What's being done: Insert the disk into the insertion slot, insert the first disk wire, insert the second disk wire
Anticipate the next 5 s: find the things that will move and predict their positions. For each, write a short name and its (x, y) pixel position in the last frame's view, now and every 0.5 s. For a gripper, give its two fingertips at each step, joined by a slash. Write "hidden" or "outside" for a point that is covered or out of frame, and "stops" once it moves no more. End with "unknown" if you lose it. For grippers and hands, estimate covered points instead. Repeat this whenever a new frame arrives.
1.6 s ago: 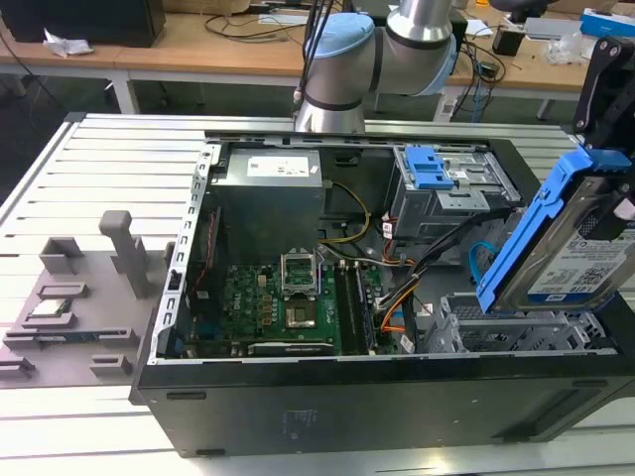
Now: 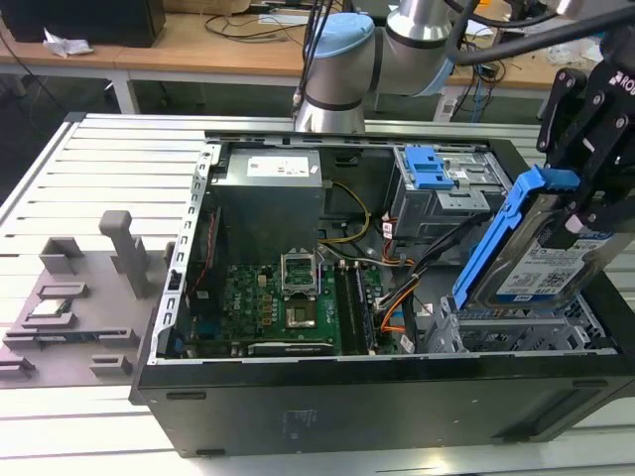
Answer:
hard disk in blue caddy: (546, 246) (537, 255) (530, 263) (525, 269) (521, 274) (518, 278) (515, 281) (510, 291) (505, 303) (499, 314) (494, 326)
black two-finger gripper: (556, 244)/(552, 234) (547, 255)/(543, 245) (540, 264)/(536, 253) (535, 270)/(531, 259) (530, 276)/(527, 265) (527, 281)/(524, 270) (524, 284)/(521, 273) (523, 282)/(520, 270) (522, 280)/(518, 266) (521, 277)/(516, 262) (520, 274)/(515, 257)

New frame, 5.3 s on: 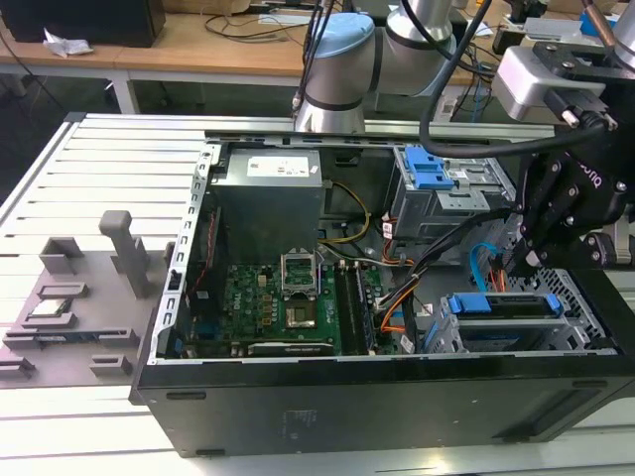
black two-finger gripper: (519, 273)/(514, 255) (522, 276)/(517, 258) (526, 276)/(521, 258) (528, 264)/(523, 247) (521, 252)/(517, 237) (521, 252)/(517, 237) (521, 252)/(517, 237) (524, 257)/(515, 239) (523, 260)/(514, 242) (521, 263)/(512, 245) (519, 264)/(511, 247)

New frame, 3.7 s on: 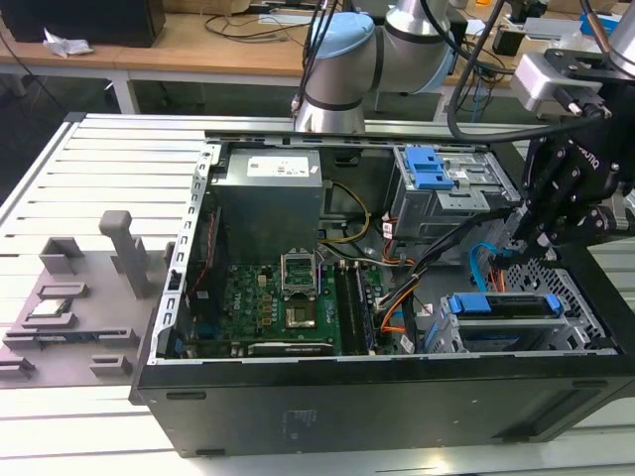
red and orange power cable with black connector: (503, 273) (503, 273) (503, 273) (503, 273) (503, 273) (503, 273) (503, 273) (506, 277) (509, 281) stops
black two-finger gripper: (525, 259)/(515, 240) (522, 261)/(513, 243) (520, 263)/(512, 246) (519, 265)/(511, 248) (517, 264)/(513, 252) (517, 263)/(515, 257) (519, 265)/(517, 259) (523, 275)/(521, 269) (528, 286)/(526, 281) (528, 291)/(526, 285) (528, 295)/(527, 289)

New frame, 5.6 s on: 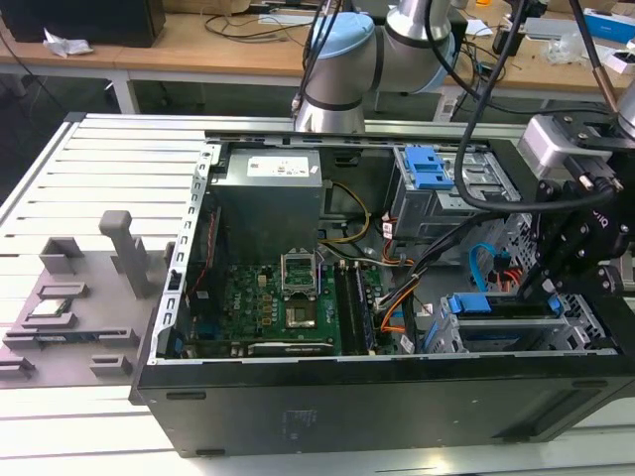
black two-finger gripper: (529, 300)/(527, 295) (528, 303)/(526, 297) (527, 305)/(525, 297) (527, 306)/(524, 297) (534, 293)/(530, 280) (542, 279)/(536, 263) (543, 275)/(538, 259) (545, 271)/(539, 255) (547, 266)/(541, 251) (545, 264)/(539, 250) (540, 264)/(534, 249)

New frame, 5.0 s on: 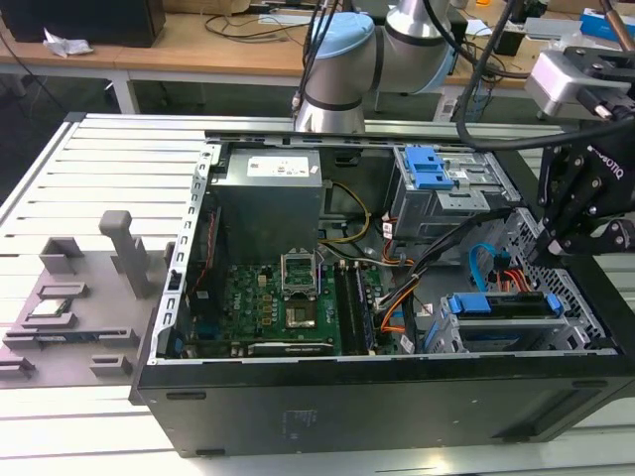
black two-finger gripper: (540, 264)/(534, 249) (529, 260)/(524, 245) (519, 256)/(514, 242) (513, 256)/(508, 241) (514, 258)/(507, 241) (510, 262)/(503, 245) (505, 265)/(498, 248) (503, 267)/(497, 251) (501, 267)/(497, 254) stops

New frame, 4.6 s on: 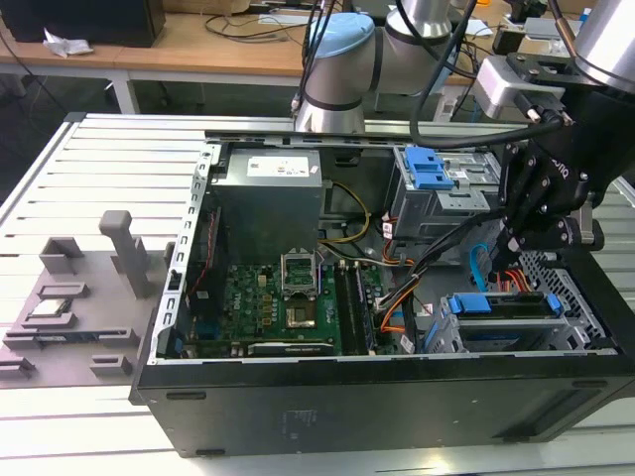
black two-finger gripper: (499, 264)/(498, 258) (499, 264)/(498, 258) (500, 266)/(497, 255) (501, 268)/(496, 254) (500, 267)/(495, 254) (498, 267)/(494, 255) (497, 267)/(493, 255) (498, 268)/(495, 259) (498, 270)/(496, 264) (499, 278)/(497, 272) (501, 285)/(499, 279)

